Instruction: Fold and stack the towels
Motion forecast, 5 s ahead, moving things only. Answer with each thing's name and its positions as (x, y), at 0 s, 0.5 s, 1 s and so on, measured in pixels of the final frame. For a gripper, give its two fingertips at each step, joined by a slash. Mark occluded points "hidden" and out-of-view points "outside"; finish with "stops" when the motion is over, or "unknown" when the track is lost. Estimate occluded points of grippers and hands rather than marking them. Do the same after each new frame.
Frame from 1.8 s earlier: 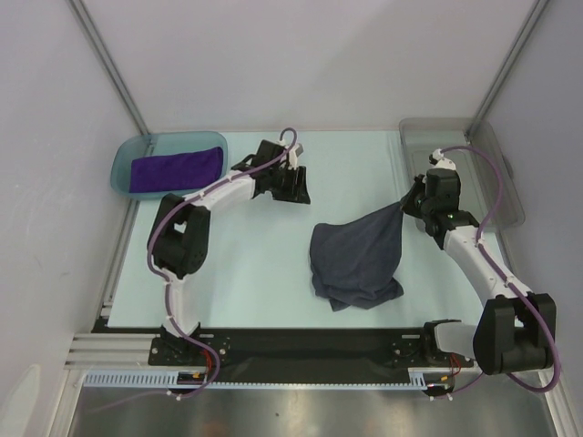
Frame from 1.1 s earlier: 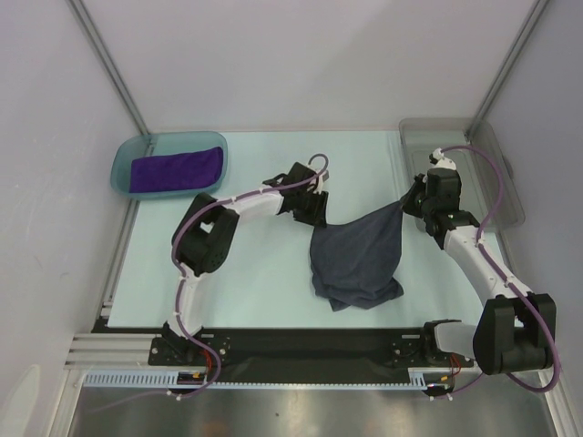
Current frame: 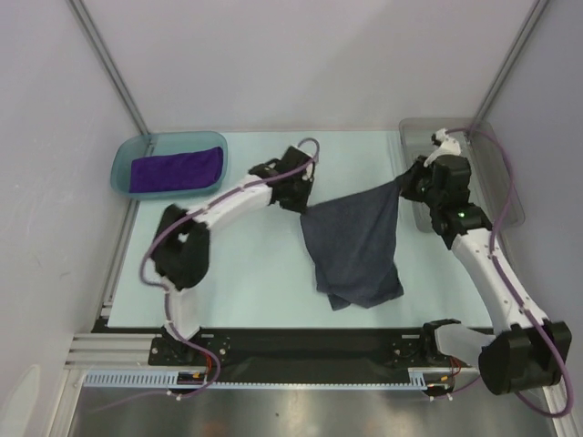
dark grey towel: (354, 246) (334, 187) (352, 207) (336, 185) (328, 137) (327, 172) (328, 217) (320, 193) (312, 190) (310, 201) (309, 207)
robot's left gripper: (304, 210)/(304, 210) (243, 157)/(243, 157) (254, 152)/(254, 152) (270, 75)/(270, 75) (242, 73)/(242, 73) (214, 139)/(214, 139) (228, 112)/(228, 112) (271, 75)/(271, 75) (272, 85)/(272, 85) (269, 145)/(269, 145) (264, 167)/(264, 167)
robot's right gripper: (399, 179)/(399, 179) (461, 160)/(461, 160) (484, 161)/(484, 161) (413, 76)/(413, 76) (419, 65)/(419, 65) (454, 145)/(454, 145) (453, 126)/(453, 126) (386, 92)/(386, 92) (380, 85)/(380, 85) (361, 148)/(361, 148) (363, 176)/(363, 176)

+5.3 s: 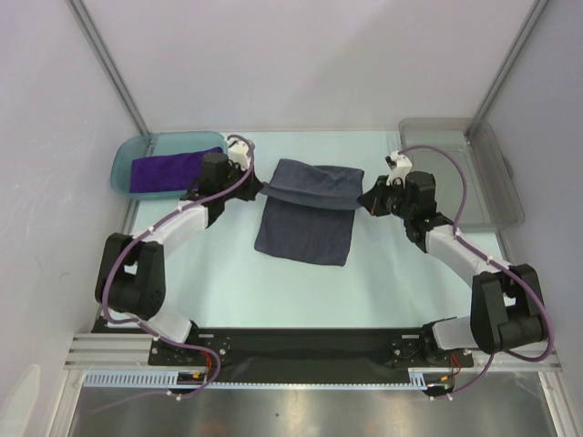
dark grey towel: (310, 208) (310, 211) (310, 214) (310, 215) (310, 215) (310, 218) (310, 222) stops
robot's left gripper: (262, 185)/(262, 185) (260, 205)/(260, 205) (258, 224)/(259, 224) (243, 231)/(254, 231) (255, 246)/(266, 245) (267, 254)/(267, 254) (263, 261)/(264, 261) (253, 259)/(267, 257) (256, 263)/(263, 262) (249, 262)/(257, 261) (254, 256)/(260, 255)
robot's right gripper: (360, 198)/(360, 198) (360, 222)/(360, 222) (352, 246)/(352, 246) (349, 257)/(356, 258) (346, 258)/(356, 262) (340, 260)/(346, 263) (352, 263)/(357, 264) (354, 261)/(364, 264) (352, 258)/(359, 261) stops

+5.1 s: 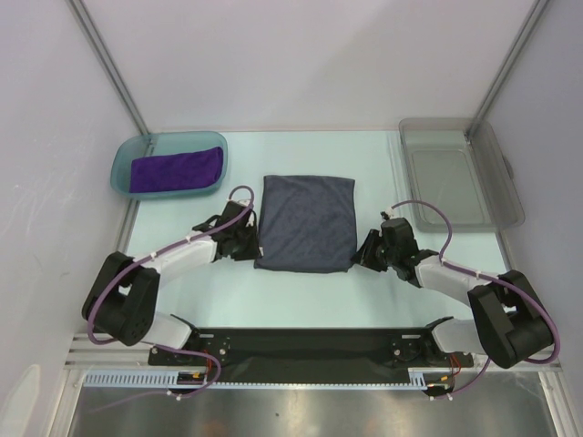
dark grey towel: (308, 225) (308, 225) (308, 225) (307, 225) (304, 228) (304, 229) (302, 235) stops
robot's left gripper: (254, 256)/(260, 256) (258, 254)/(258, 254) (259, 255)/(259, 255) (258, 246)/(258, 246) (252, 266)/(252, 266) (245, 247)/(245, 247) (245, 275)/(245, 275) (241, 224)/(256, 223) (248, 175)/(260, 179) (252, 179)/(264, 185) (256, 187)/(266, 193)
robot's right gripper: (352, 259)/(356, 260) (351, 260)/(357, 262) (353, 262)/(354, 262) (351, 248)/(351, 248) (354, 266)/(354, 266) (352, 262)/(352, 262) (354, 276)/(354, 276) (349, 243)/(358, 244) (346, 187)/(357, 185) (345, 190)/(354, 187) (344, 191)/(350, 188)

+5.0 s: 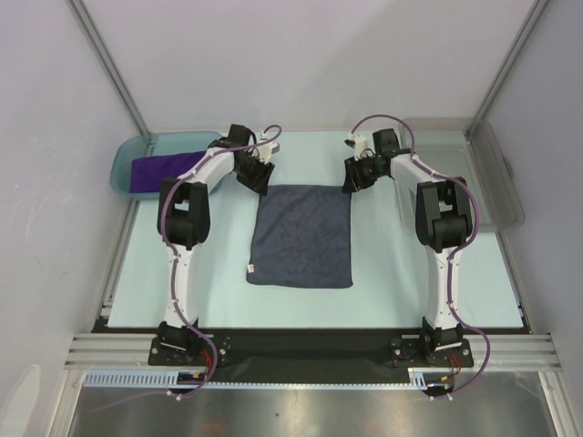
dark grey towel: (302, 238) (302, 238) (302, 237) (302, 234) (304, 213) (308, 177) (311, 191) (310, 258) (311, 247) (310, 220) (310, 207)
robot's left gripper: (256, 187)/(266, 194) (256, 185)/(265, 192) (260, 185)/(265, 189) (265, 184)/(265, 184) (261, 163)/(261, 163) (248, 112)/(248, 112) (239, 156)/(239, 156) (245, 220)/(245, 220) (263, 192)/(263, 192) (272, 154)/(272, 154) (270, 155)/(270, 155)
robot's right gripper: (344, 191)/(350, 188) (346, 190)/(349, 188) (347, 188)/(349, 187) (350, 188)/(350, 188) (356, 172)/(356, 172) (375, 120)/(375, 120) (383, 158)/(383, 158) (379, 233)/(379, 233) (358, 193)/(358, 193) (354, 160)/(354, 160) (355, 159)/(355, 159)

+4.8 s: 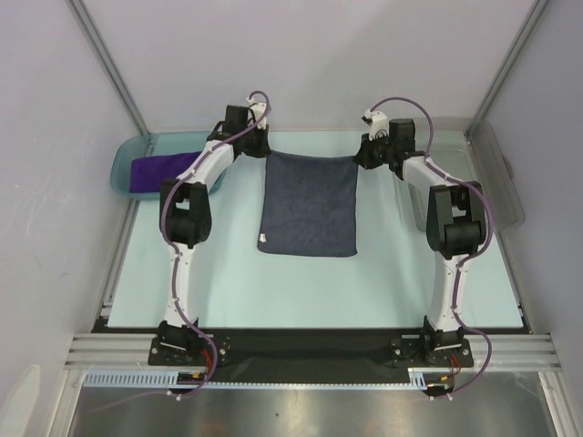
dark grey towel: (310, 206) (310, 208) (310, 212) (309, 219) (308, 226) (308, 230) stops
robot's left gripper: (271, 153)/(271, 153) (268, 158)/(268, 158) (263, 167)/(263, 167) (262, 205)/(262, 205) (260, 224)/(260, 224) (257, 235)/(259, 235) (247, 229)/(257, 230) (255, 247)/(263, 246) (269, 207)/(277, 206) (265, 207)/(275, 206) (252, 230)/(267, 229)
robot's right gripper: (355, 159)/(355, 159) (355, 162)/(355, 162) (355, 171)/(355, 171) (358, 203)/(358, 203) (358, 229)/(358, 229) (356, 241)/(359, 240) (356, 238)/(362, 239) (349, 246)/(349, 246) (347, 216)/(347, 216) (351, 213)/(352, 213) (347, 194)/(350, 194)

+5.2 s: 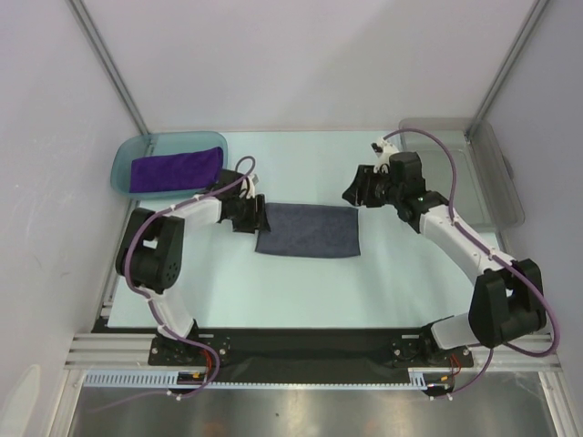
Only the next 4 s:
dark grey towel: (309, 230) (306, 229) (297, 224) (281, 214) (235, 178) (212, 167) (200, 166) (186, 170) (176, 170)
robot's left gripper: (255, 232)/(270, 230) (266, 231)/(274, 230) (263, 223)/(263, 223) (252, 195)/(252, 195) (207, 158)/(207, 158) (177, 149)/(177, 149) (159, 154)/(159, 154) (138, 162)/(138, 162) (128, 165)/(128, 165)
robot's right gripper: (344, 195)/(356, 195) (338, 205)/(363, 204) (340, 204)/(364, 202) (342, 202)/(367, 201) (346, 204)/(370, 204) (345, 202)/(369, 202) stops

